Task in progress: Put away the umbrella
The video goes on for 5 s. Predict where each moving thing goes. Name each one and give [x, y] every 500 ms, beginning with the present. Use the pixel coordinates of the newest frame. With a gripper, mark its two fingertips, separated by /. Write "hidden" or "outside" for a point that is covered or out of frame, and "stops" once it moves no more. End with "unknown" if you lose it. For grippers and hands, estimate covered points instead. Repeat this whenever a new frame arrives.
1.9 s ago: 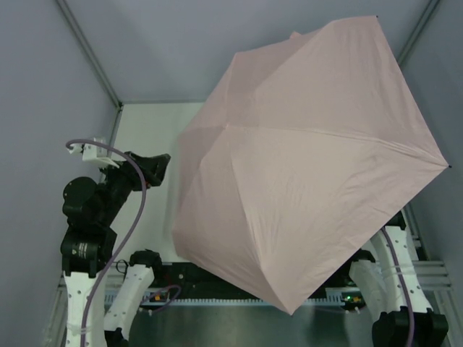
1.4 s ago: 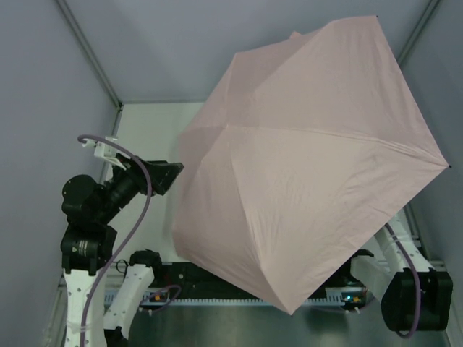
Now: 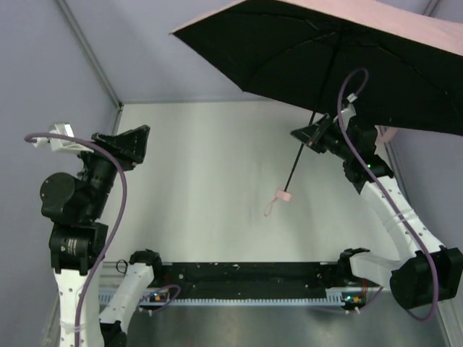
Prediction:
pink umbrella with black lining: [331, 67] [327, 67] [308, 63] [277, 58] [273, 58] [268, 57] [266, 55] [239, 57] [231, 61] [231, 66] [234, 69]
robot's left gripper: [133, 128]/[146, 124] [239, 153]/[249, 156] [266, 162]/[268, 162] [247, 160]/[248, 160] [233, 163]/[233, 163] [223, 157]/[233, 159] [255, 144]/[256, 143] [243, 148]/[244, 148] [228, 152]/[229, 152] [229, 159]/[230, 159] [225, 154]/[233, 151]
robot's right gripper: [292, 134]/[292, 134] [267, 118]/[267, 118] [262, 114]/[262, 114] [259, 113]/[268, 127] [243, 80]/[253, 92] [238, 80]/[238, 80] [244, 75]/[243, 76] [240, 87]/[243, 98] [230, 91]/[242, 99] [226, 95]/[228, 96] [225, 100]/[225, 100]

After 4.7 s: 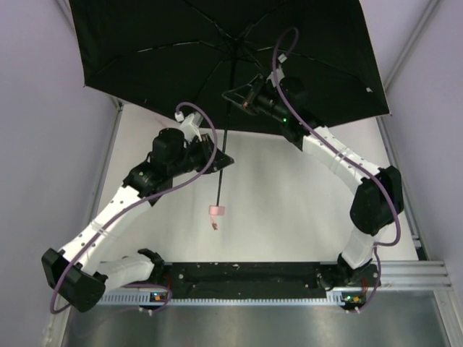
pink umbrella with black lining: [231, 67] [236, 71] [231, 69] [226, 68] [222, 66] [219, 65] [241, 73] [263, 82] [256, 81] [236, 115] [238, 91]
robot's left gripper: [229, 160]/[232, 159] [233, 152]/[235, 152] [237, 154]/[238, 154] [232, 153]/[233, 153] [232, 153]/[234, 153] [231, 148]/[233, 148] [227, 160]/[229, 159] [228, 156]/[229, 156] [228, 148]/[229, 148] [237, 148]/[239, 148] [214, 165]/[227, 169]
robot's right gripper: [224, 97]/[224, 97] [226, 95]/[226, 95] [238, 62]/[245, 74] [231, 56]/[241, 67] [217, 54]/[225, 63] [215, 54]/[216, 55] [230, 92]/[231, 93] [242, 94]/[242, 96] [240, 85]/[240, 87] [228, 133]/[229, 135] [233, 104]/[234, 105]

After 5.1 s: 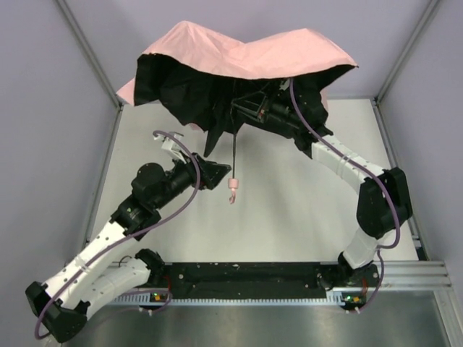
pink umbrella with black lining: [239, 87] [233, 87] [228, 91] [234, 90] [244, 87] [245, 90] [245, 91] [240, 93] [253, 107] [254, 122] [261, 123]
robot's left gripper: [216, 163]/[230, 166] [239, 156]/[239, 156] [236, 139]/[236, 139] [213, 160]/[223, 162] [243, 147]/[251, 147] [254, 143]/[257, 142] [251, 132]/[251, 132] [241, 156]/[245, 156] [209, 164]/[212, 172] [220, 125]/[229, 124] [248, 108]/[253, 106]
robot's right gripper: [232, 105]/[233, 106] [230, 102]/[231, 103] [226, 115]/[226, 116] [238, 106]/[238, 108] [242, 108]/[243, 109] [241, 110]/[241, 111] [240, 119]/[240, 120] [237, 113]/[237, 114] [247, 116]/[247, 115] [251, 132]/[251, 131] [250, 145]/[250, 144]

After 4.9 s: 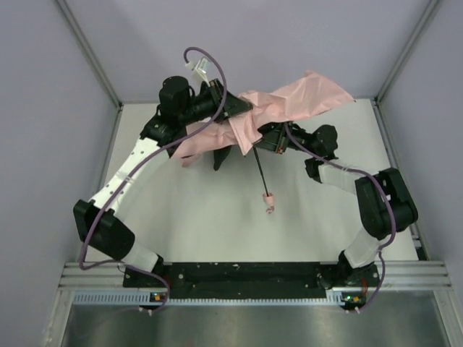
pink umbrella with black lining: [260, 123] [262, 121] [263, 121] [265, 118] [270, 116] [268, 117] [265, 118] [267, 117] [265, 119] [266, 123] [261, 139]
robot's left gripper: [249, 107]/[251, 106] [205, 125]/[212, 125] [180, 149]/[192, 145] [242, 125]/[242, 125] [221, 139]/[226, 138] [190, 131]/[205, 123] [237, 106]/[237, 106] [212, 122]/[222, 117] [225, 118]/[240, 113] [213, 117]/[213, 117] [217, 145]/[219, 144]
robot's right gripper: [250, 144]/[250, 143] [256, 140]/[255, 140] [256, 142]/[255, 142] [253, 142]/[252, 141] [252, 137]/[252, 137] [252, 138]/[251, 138] [248, 139]/[248, 139] [248, 137]/[248, 137] [250, 135]/[250, 135] [251, 140]/[251, 140] [247, 157]/[247, 157]

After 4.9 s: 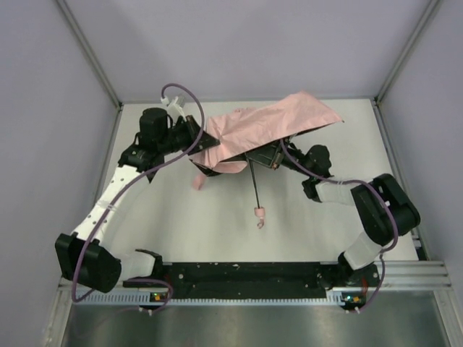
pink umbrella with black lining: [262, 138] [257, 147] [254, 149] [252, 149] [251, 148] [252, 147] [252, 147] [252, 145] [259, 142] [266, 138] [263, 138]
robot's left gripper: [217, 142]/[219, 142] [200, 157]/[218, 148] [202, 157]/[218, 148] [231, 143]/[237, 136] [235, 142]/[240, 138] [210, 143]/[226, 137] [223, 147]/[235, 140] [229, 147]/[238, 142] [205, 140]/[220, 136] [226, 133]/[245, 129] [217, 148]/[226, 147]
robot's right gripper: [247, 156]/[247, 156] [246, 166]/[246, 166] [244, 166]/[245, 166] [244, 170]/[244, 171] [244, 168]/[244, 168] [243, 166]/[243, 166] [241, 166]/[241, 166] [241, 165]/[241, 165] [256, 155]/[257, 154] [256, 154]/[257, 154] [250, 159]/[250, 159]

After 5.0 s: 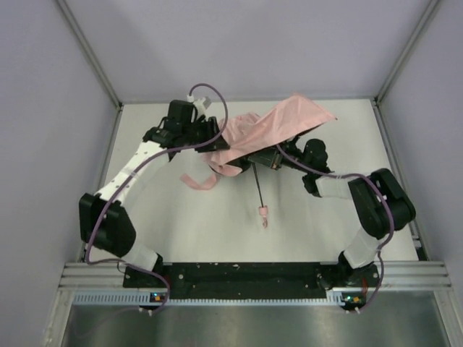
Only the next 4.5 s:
pink umbrella with black lining: [263, 138] [255, 143] [252, 140] [250, 136] [250, 131] [251, 127] [254, 129] [252, 129] [234, 126] [226, 125]
robot's left gripper: [220, 147]/[228, 147] [212, 141]/[226, 135] [206, 137]/[220, 133] [205, 136]/[218, 133] [215, 125]/[223, 124] [223, 116]/[225, 116] [227, 110]/[227, 110] [223, 109]/[223, 109] [209, 109]/[210, 109] [206, 106]/[207, 106]
robot's right gripper: [250, 158]/[251, 158] [247, 163]/[247, 163] [245, 162]/[245, 162] [239, 163]/[239, 163] [237, 161]/[236, 160] [235, 157]/[234, 157] [235, 152]/[235, 152] [256, 159]/[254, 158] [269, 150]/[270, 150] [242, 117]/[242, 117]

